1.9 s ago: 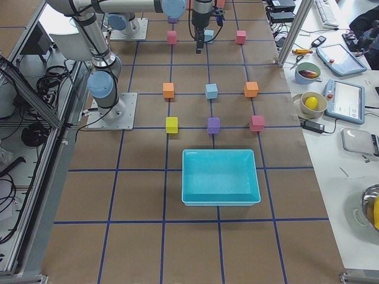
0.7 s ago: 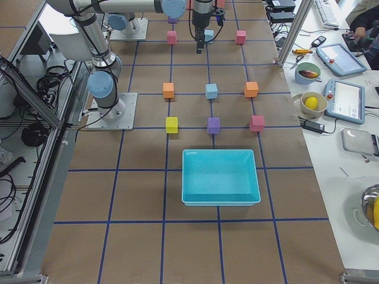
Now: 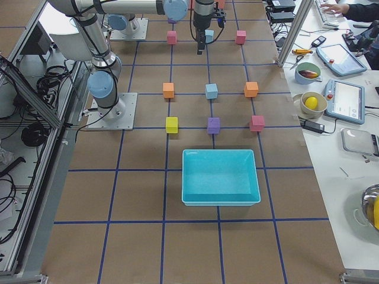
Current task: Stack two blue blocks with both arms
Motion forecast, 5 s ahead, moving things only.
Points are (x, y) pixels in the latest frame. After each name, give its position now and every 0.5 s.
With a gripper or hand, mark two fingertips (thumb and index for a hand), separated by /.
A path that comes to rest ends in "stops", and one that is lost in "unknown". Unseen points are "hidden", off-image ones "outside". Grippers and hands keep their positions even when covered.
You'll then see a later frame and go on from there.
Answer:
light blue block: (211, 91) (211, 91) (211, 91) (211, 91) (211, 91) (213, 84) (211, 71) (208, 60) stops
person's right hand: (325, 11)/(321, 6) (345, 27)/(341, 25) (359, 38)/(355, 38) outside outside outside outside outside outside outside outside
robot's left gripper: outside outside outside outside/(201, 6) (206, 14)/(205, 22) (212, 22)/(209, 30) (211, 28)/(208, 36) (210, 30)/(208, 38) (210, 33)/(209, 39) (211, 31)/(210, 36) (212, 27)/(211, 32)
robot's right gripper: (198, 42)/(200, 54) (208, 52)/(210, 64) (214, 67)/(217, 79) (212, 79)/(216, 91) (212, 84)/(215, 95) (215, 80)/(216, 87) (214, 62)/(214, 69) (211, 56)/(211, 61) (211, 56)/(211, 61) (211, 56)/(212, 64) (216, 51)/(216, 61)

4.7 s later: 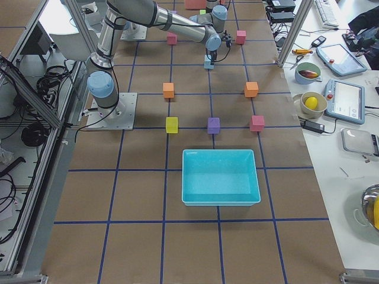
robot's left gripper: (212, 30)/(211, 34) (211, 27)/(211, 31) (211, 35)/(212, 39) (210, 47)/(211, 51) (211, 49)/(212, 53) (211, 50)/(212, 54) (210, 52)/(211, 56) (208, 49)/(210, 57) (212, 37)/(214, 45) (211, 8)/(211, 16) outside
robot's right gripper: (212, 54)/(213, 64) (219, 50)/(218, 61) (215, 47)/(215, 60) (214, 53)/(214, 66) (208, 47)/(208, 59) (206, 41)/(205, 53) stops

